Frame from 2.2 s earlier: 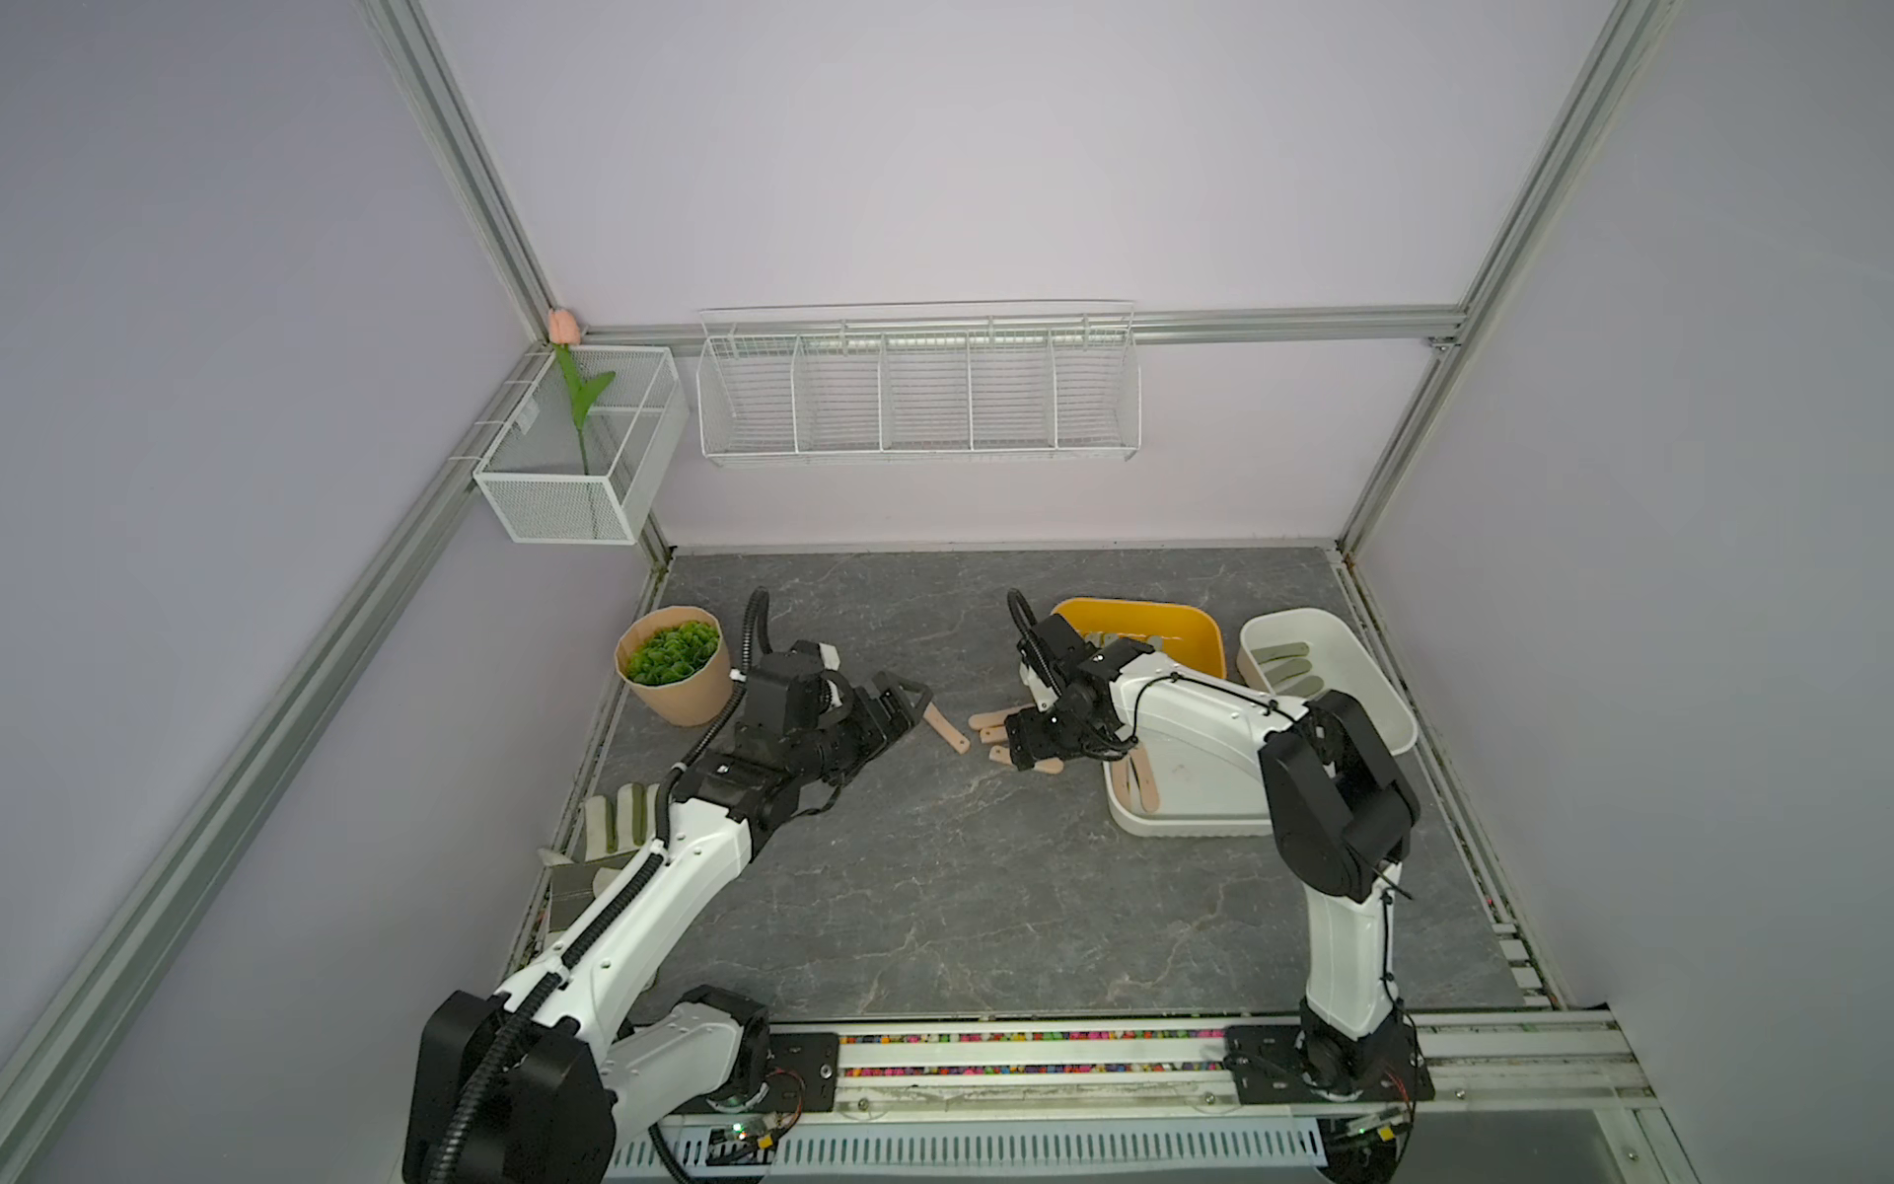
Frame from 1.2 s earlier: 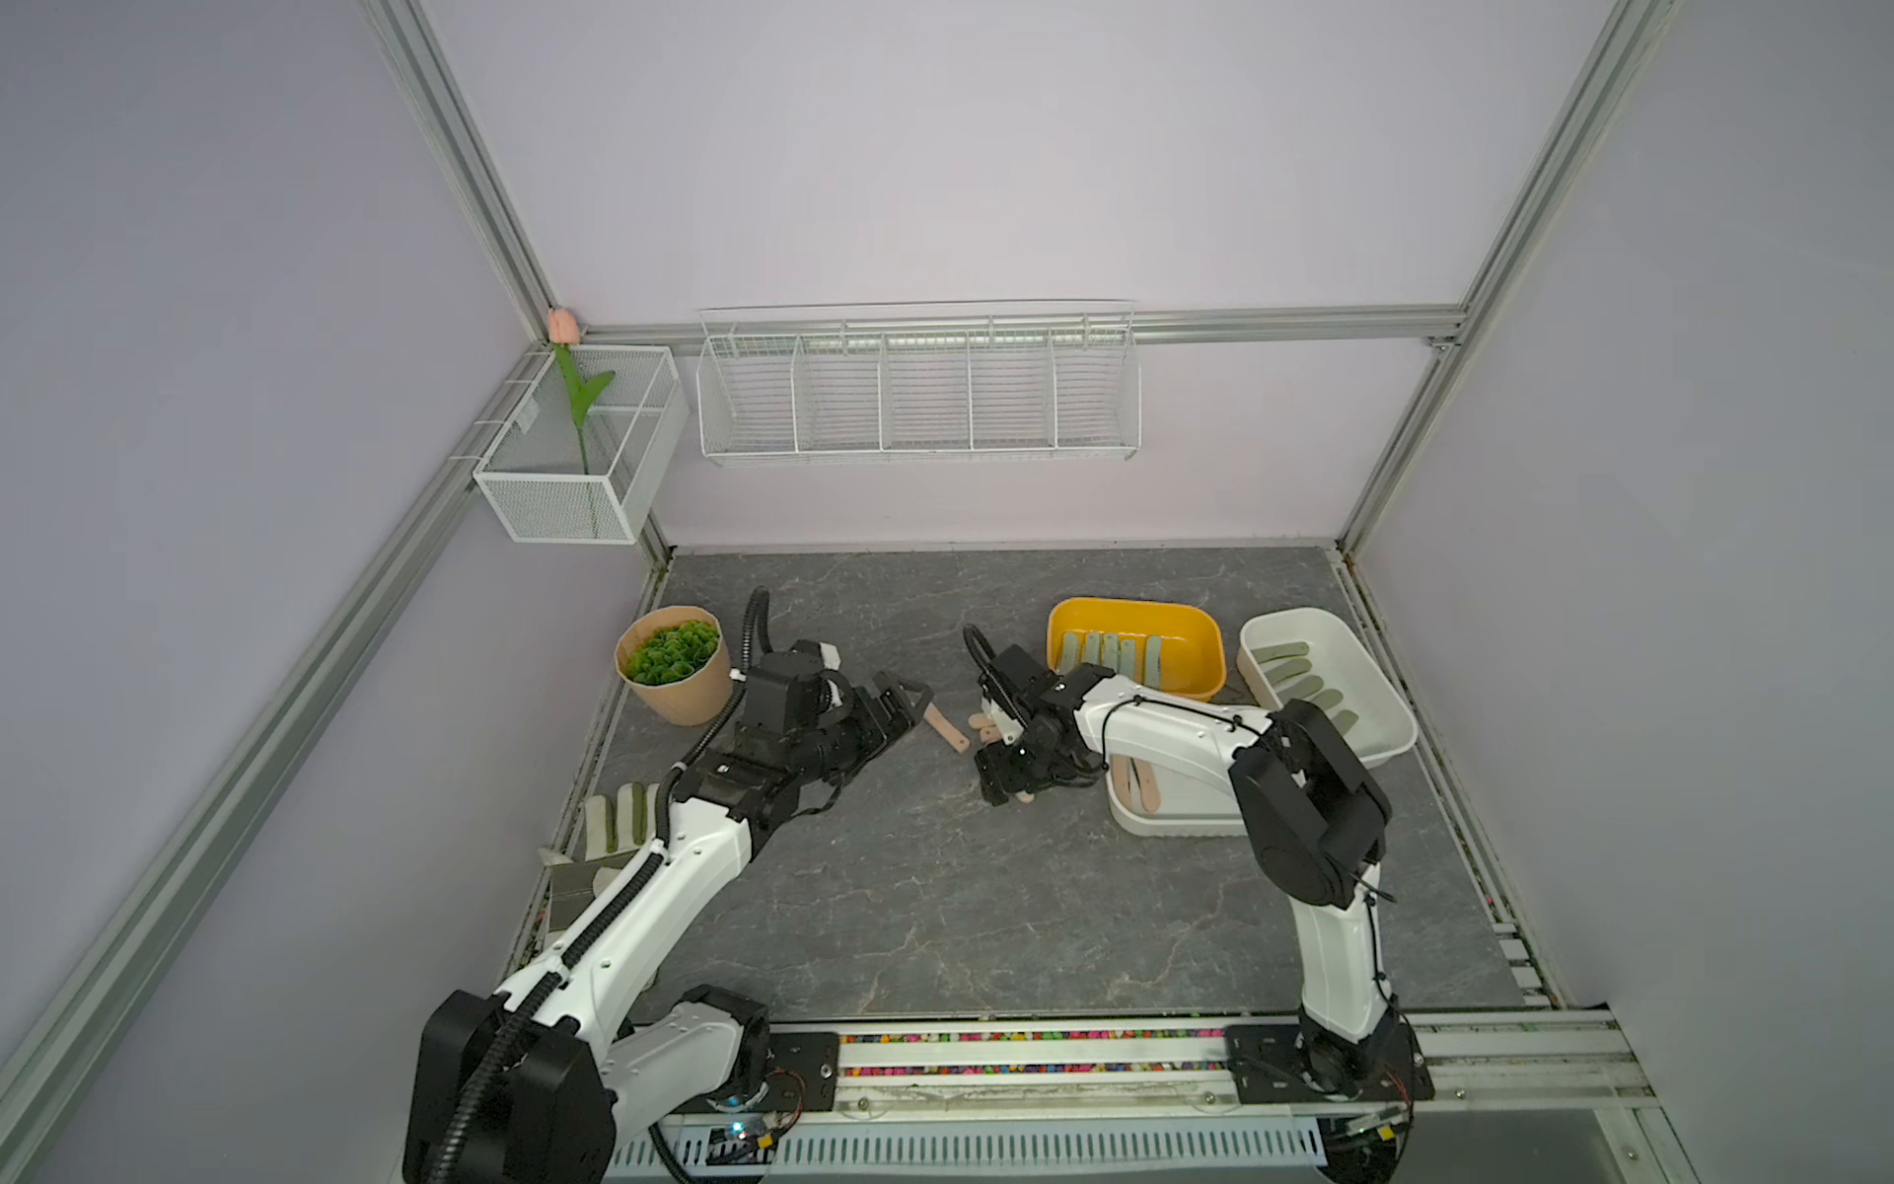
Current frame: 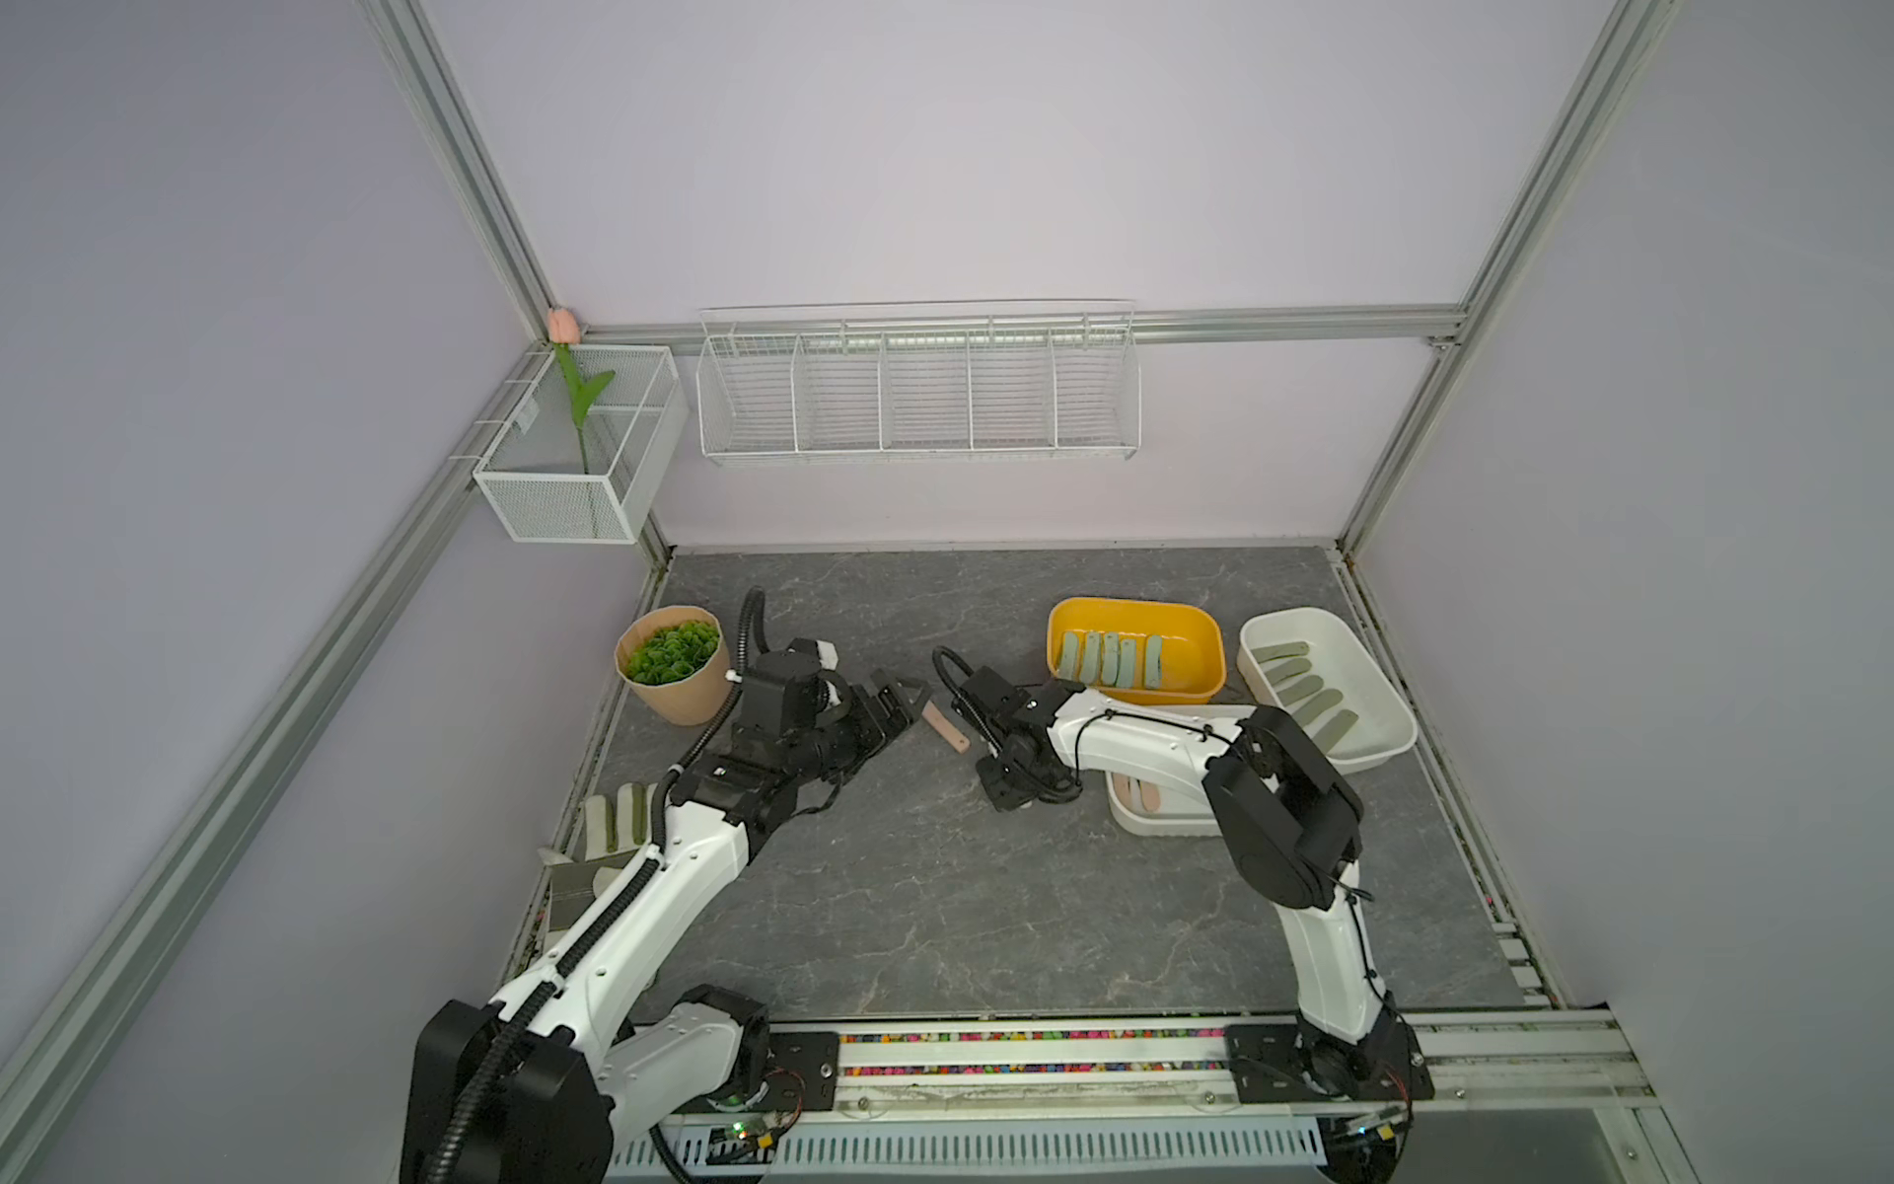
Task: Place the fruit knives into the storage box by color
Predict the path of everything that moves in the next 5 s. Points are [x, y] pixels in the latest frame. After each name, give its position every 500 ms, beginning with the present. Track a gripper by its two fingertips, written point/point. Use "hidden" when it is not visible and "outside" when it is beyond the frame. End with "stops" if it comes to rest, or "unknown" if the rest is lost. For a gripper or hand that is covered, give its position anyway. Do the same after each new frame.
robot's left gripper: [880, 733]/[928, 689] [880, 730]/[926, 685] [951, 725]/[1002, 687] [997, 727]/[1052, 693] [998, 724]/[1053, 690] [998, 724]/[1054, 690] [982, 728]/[1038, 695] [894, 747]/[946, 706] [839, 764]/[884, 716] [830, 771]/[870, 720] [826, 771]/[866, 720]
robot's right gripper: [1008, 793]/[1022, 786] [1017, 788]/[1032, 782] [1101, 750]/[1117, 748] [1167, 775]/[1183, 776] [1161, 785]/[1175, 786] [1147, 778]/[1184, 779] [1152, 742]/[1201, 744] [1122, 734]/[1171, 733] [1012, 737]/[1058, 724] [946, 743]/[988, 723] [925, 740]/[959, 721]

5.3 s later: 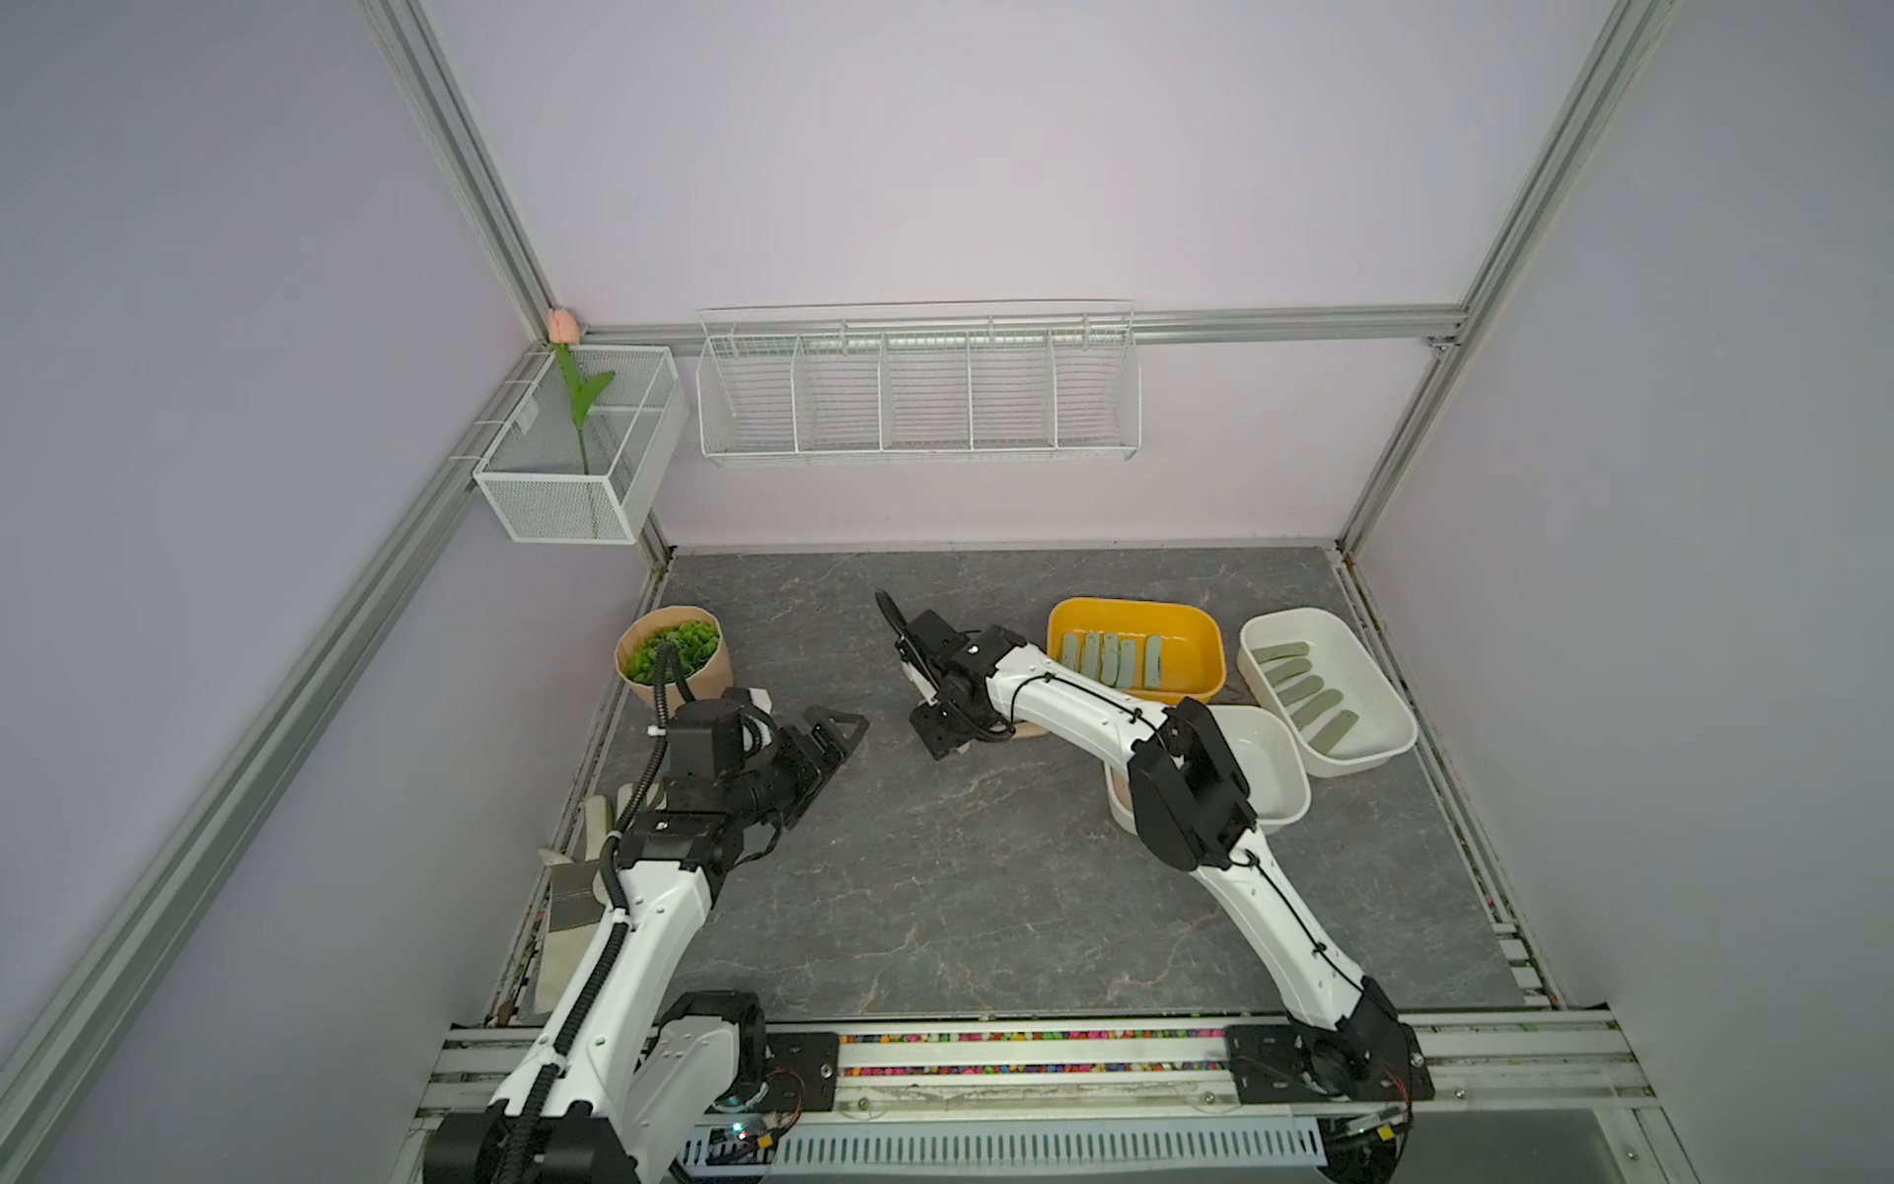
pink fruit knife: hidden hidden hidden hidden hidden [1190, 731] hidden hidden [1181, 770] stops
robot's left gripper: [826, 774]/[865, 722] [826, 777]/[865, 725] [825, 780]/[864, 727] [820, 780]/[858, 727] [863, 761]/[906, 712] [976, 745]/[1032, 710] [1006, 743]/[1062, 710] [1009, 744]/[1065, 712] [1008, 741]/[1065, 710] [979, 736]/[1034, 703] [889, 745]/[935, 700]
robot's right gripper: [930, 744]/[962, 725] [936, 742]/[956, 730] [930, 754]/[945, 744] [940, 781]/[955, 771] [1040, 736]/[1056, 729] [1187, 759]/[1204, 759] [1183, 768]/[1199, 768] [1178, 768]/[1193, 767] [1173, 774]/[1201, 773] [1173, 715]/[1212, 717] [1045, 738]/[1095, 733]

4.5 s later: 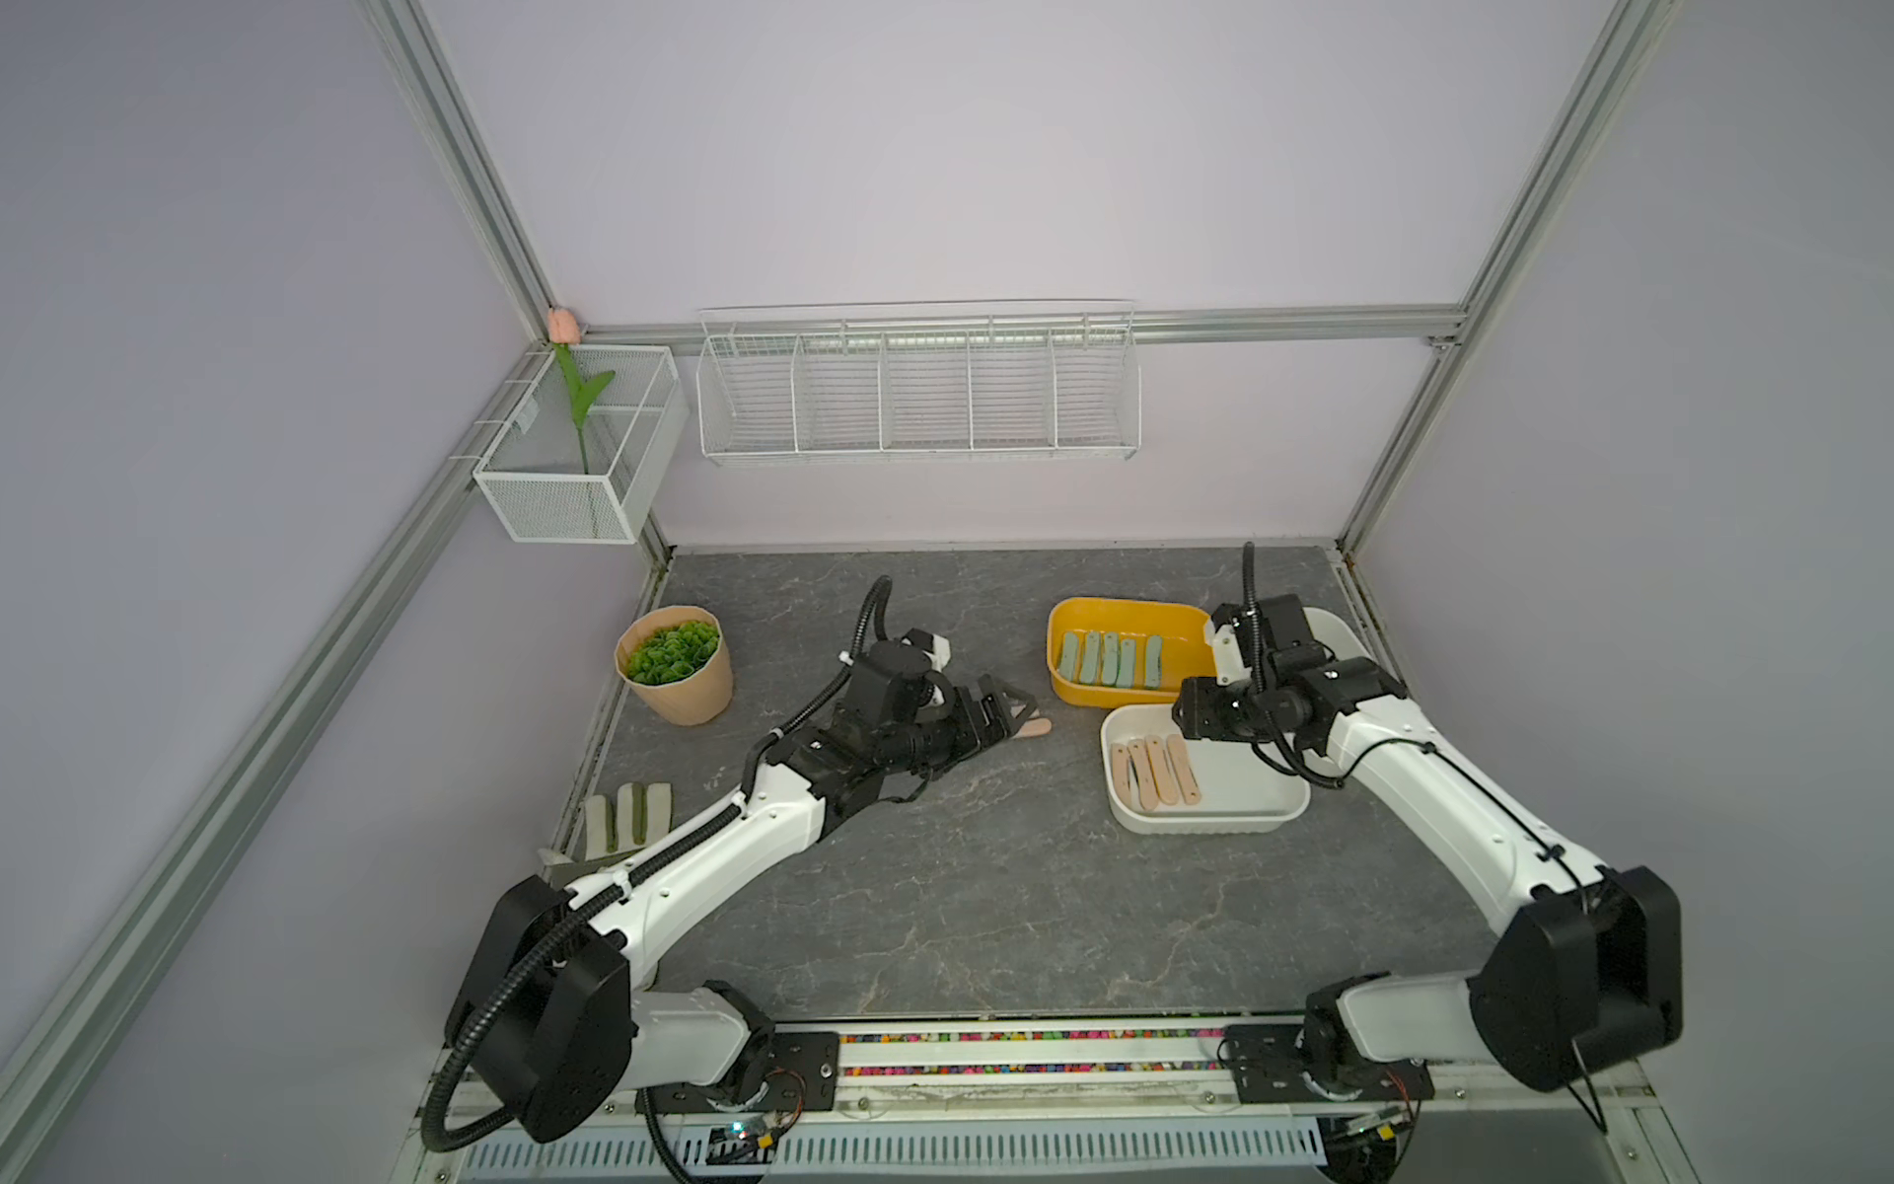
robot's left gripper: [980, 736]/[1034, 703] [889, 745]/[935, 700] [878, 749]/[924, 707] stops
robot's right gripper: [1173, 715]/[1212, 718] [1045, 738]/[1095, 733] [1003, 754]/[1053, 753] [988, 728]/[1035, 732] [970, 724]/[1012, 722] [997, 741]/[1032, 735] [1005, 742]/[1036, 735] [1001, 732]/[1031, 725] stops

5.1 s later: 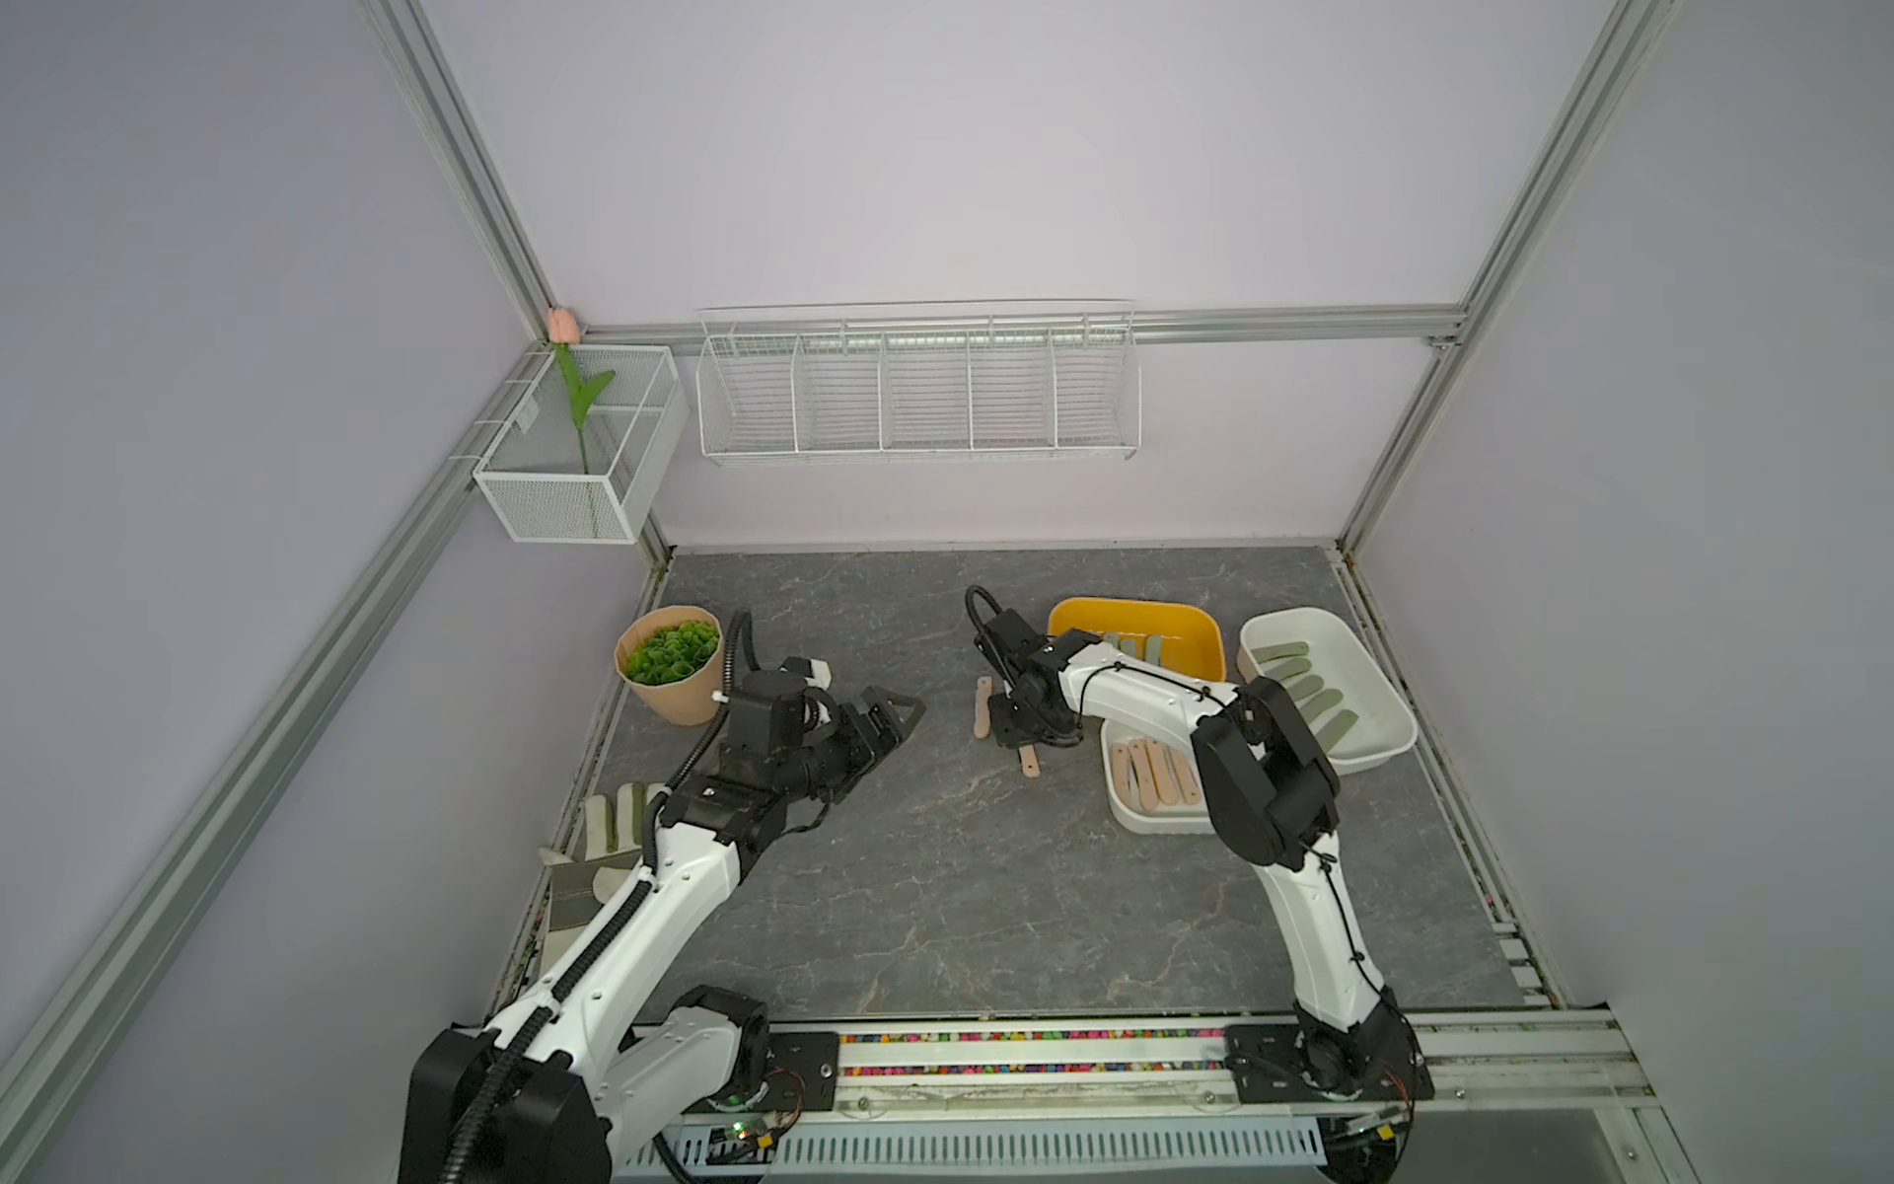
pink fruit knife: [1024, 746] [1042, 713] [1169, 725] [1214, 759] stops
robot's left gripper: [876, 752]/[921, 707] [905, 752]/[953, 709] [977, 733]/[1032, 698] [1006, 729]/[1062, 697] [1009, 725]/[1064, 693] [1010, 726]/[1064, 694] [1010, 725]/[1064, 692] [1006, 722]/[1061, 690] [934, 730]/[984, 692] [852, 729]/[893, 682] [852, 739]/[891, 691]
robot's right gripper: [1012, 734]/[1027, 731] [1026, 694]/[1042, 692] [1156, 716]/[1172, 717] [1211, 735]/[1228, 737] [1206, 743]/[1220, 743] [1203, 745]/[1217, 745] [1194, 750]/[1212, 749] [1191, 732]/[1220, 732] [1117, 693]/[1169, 693] [974, 702]/[1026, 692] [995, 708]/[1050, 699]

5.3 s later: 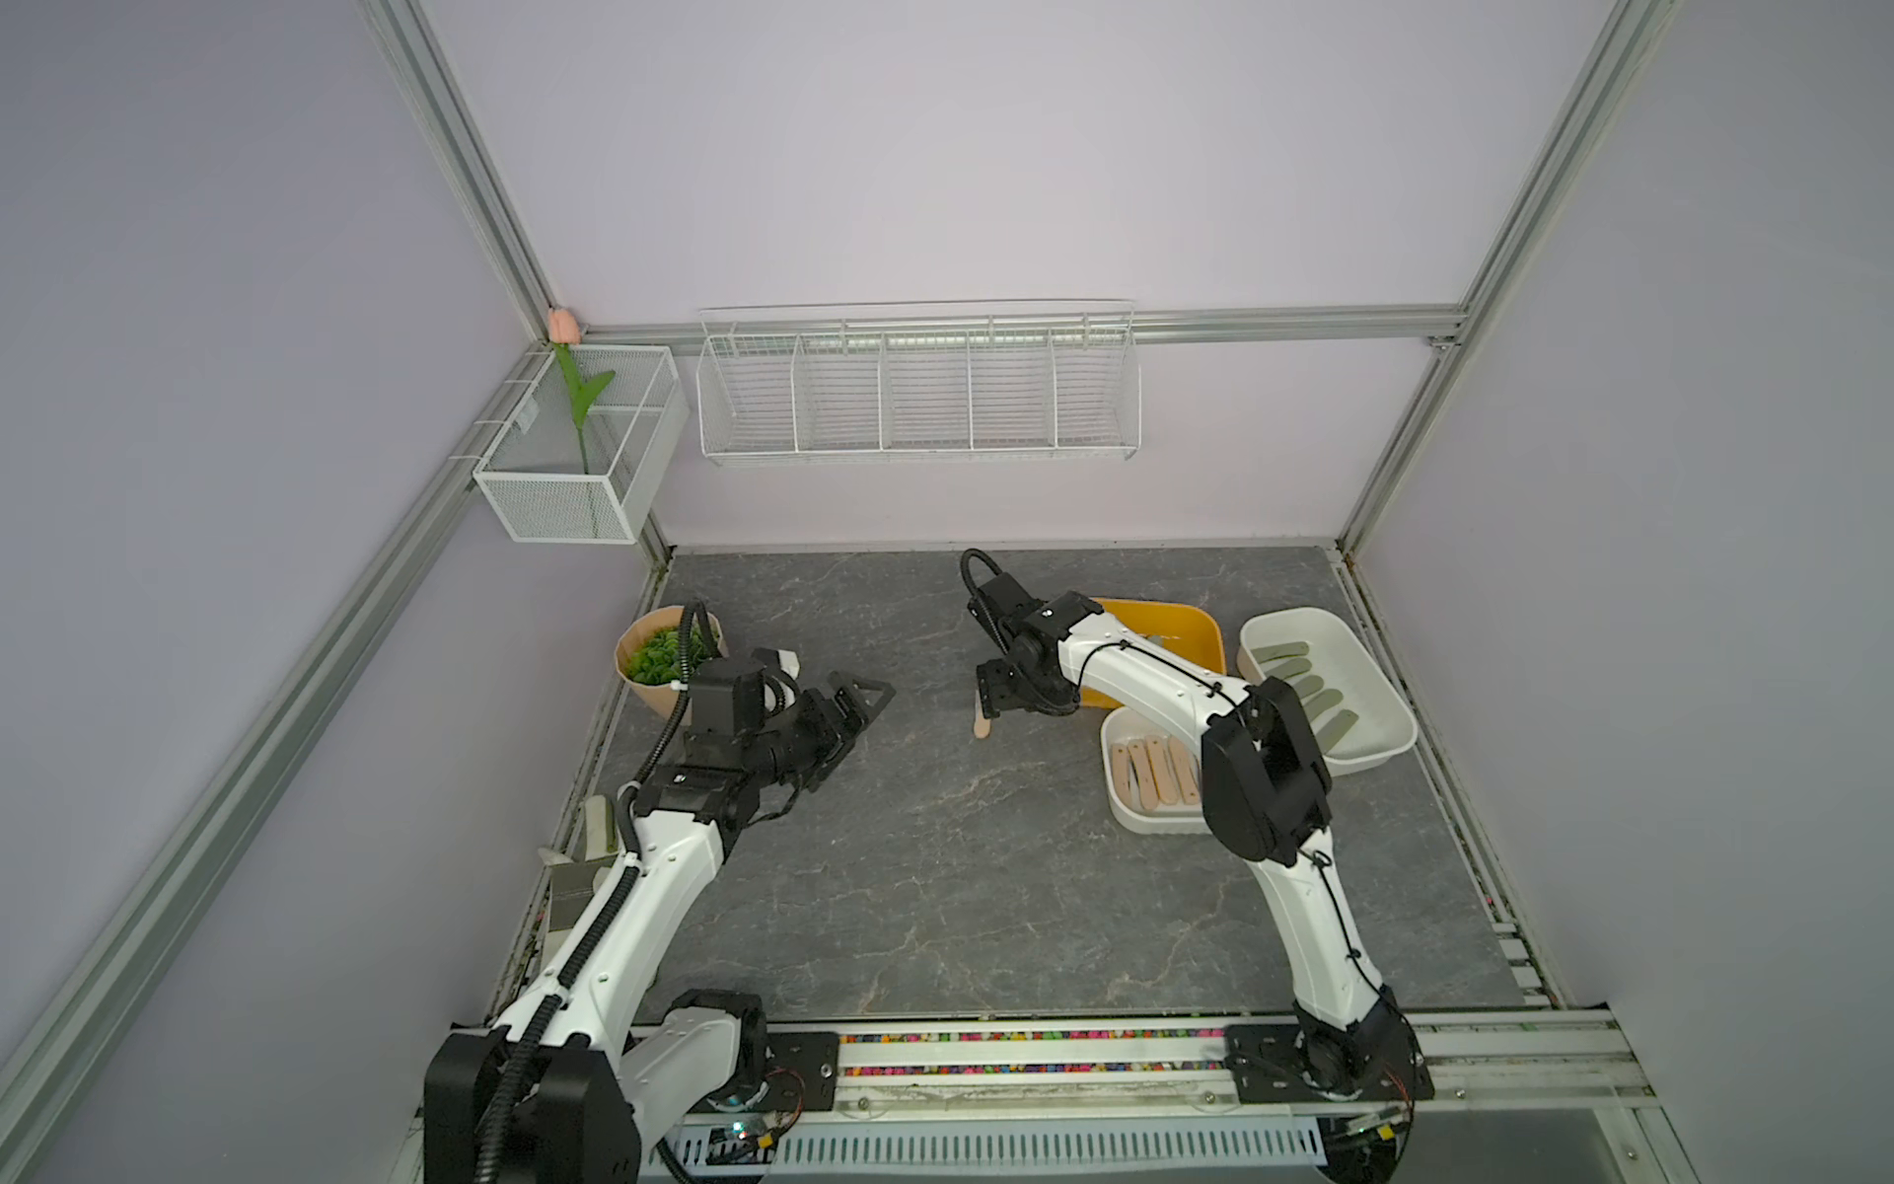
pink fruit knife: [983, 707] [983, 707] [983, 707] hidden hidden hidden hidden hidden hidden hidden [1234, 764]
robot's left gripper: [852, 740]/[891, 691] [852, 739]/[891, 690] [852, 738]/[891, 689] [852, 738]/[890, 689] [852, 738]/[890, 689] [854, 739]/[892, 688] [942, 715]/[990, 676] [1035, 705]/[1090, 674] [1054, 700]/[1108, 670] stops
robot's right gripper: [994, 704]/[1048, 697] [964, 703]/[1015, 696] [975, 720]/[1012, 711] [982, 722]/[1002, 718] [987, 725]/[1001, 722] [998, 700]/[1012, 698] [1135, 713]/[1151, 713] [1238, 746]/[1254, 748] [1237, 770]/[1253, 771] [1232, 767]/[1247, 768] [1224, 764]/[1250, 765]

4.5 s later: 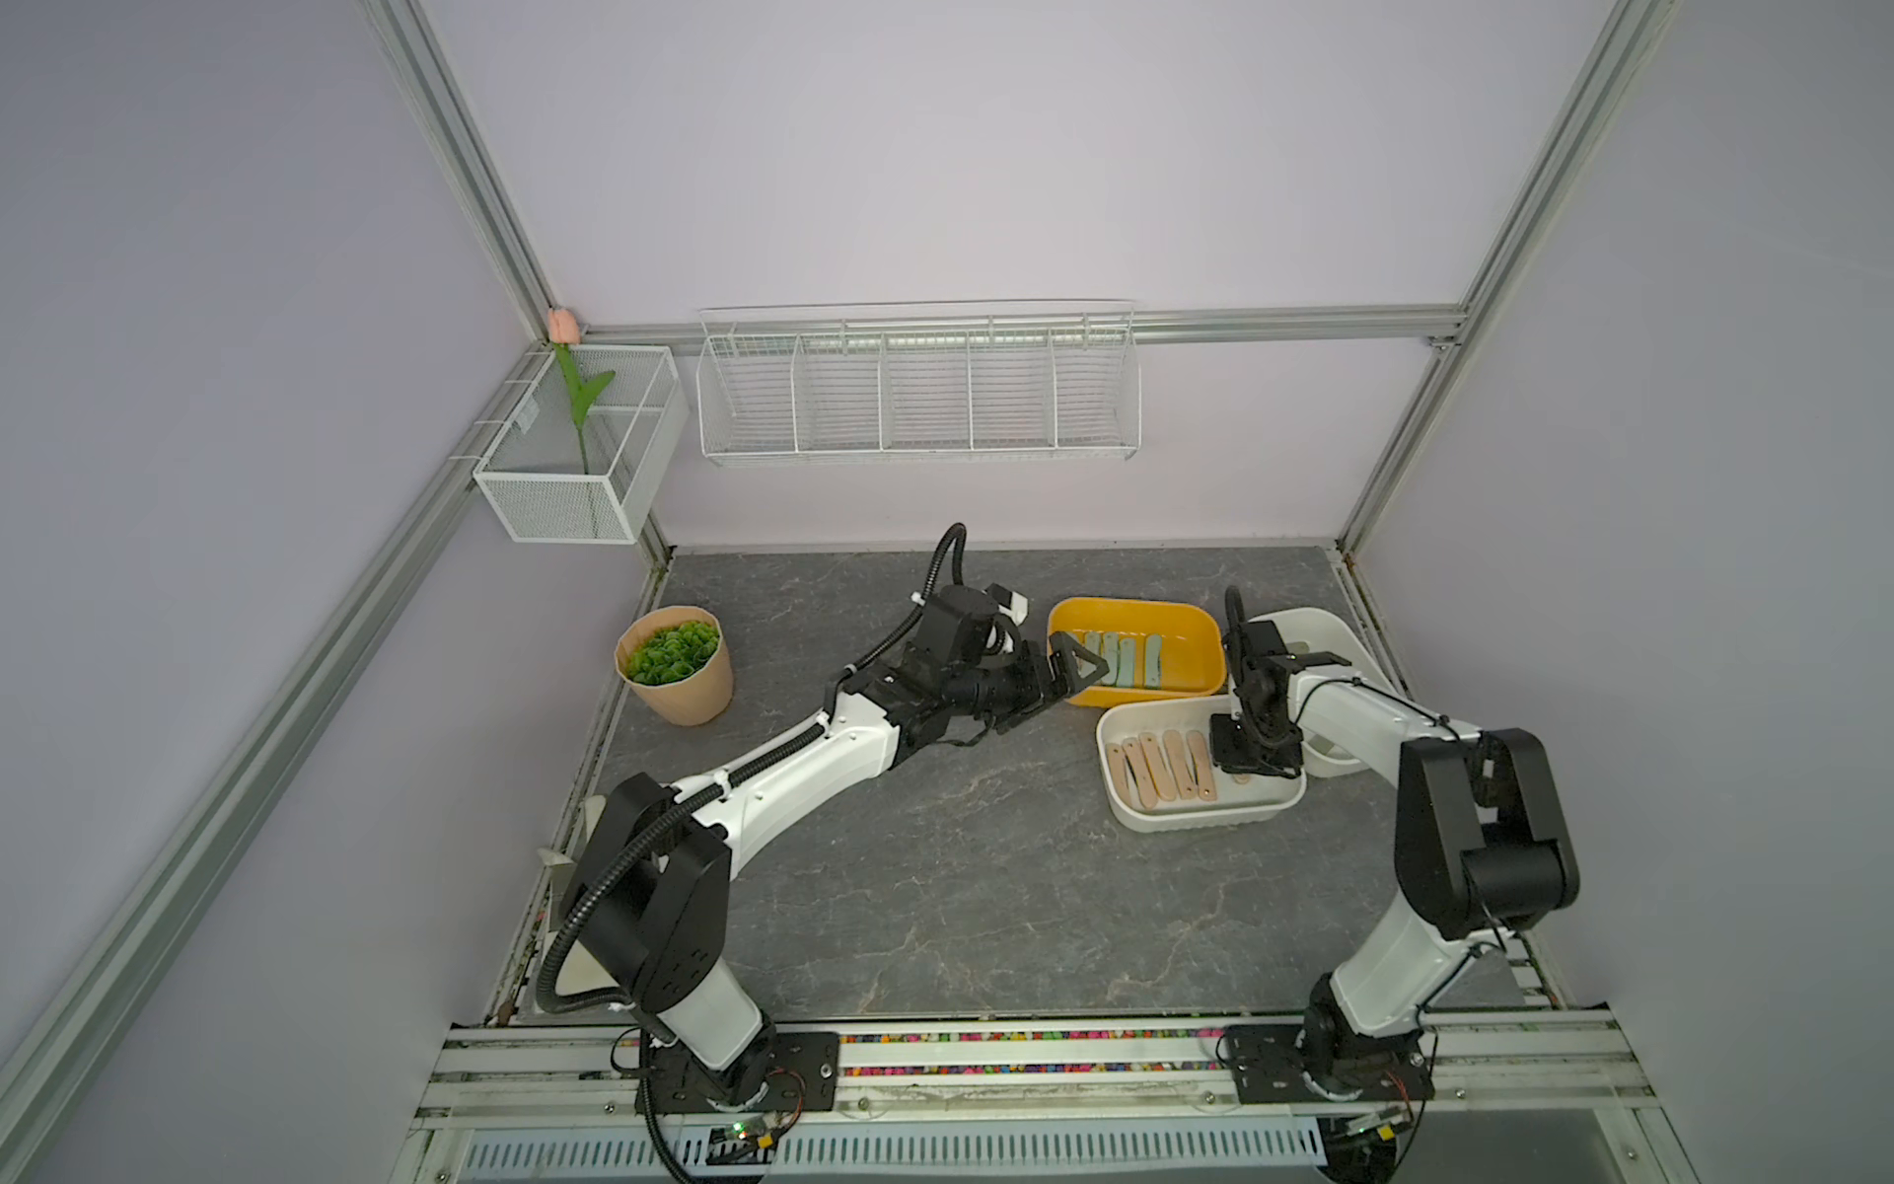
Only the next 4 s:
robot's left gripper: [1053, 700]/[1108, 670] [1051, 699]/[1106, 668] [1028, 692]/[1088, 665] [864, 681]/[931, 652] [671, 695]/[759, 659] [675, 727]/[755, 700] [699, 720]/[774, 698] stops
robot's right gripper: [1232, 767]/[1247, 768] [1224, 764]/[1250, 765] [1216, 704]/[1274, 713] [1208, 690]/[1271, 700] [1225, 685]/[1289, 698] [1266, 708]/[1336, 722] [1255, 713]/[1321, 723] [1241, 699]/[1306, 704] [1241, 699]/[1305, 704]

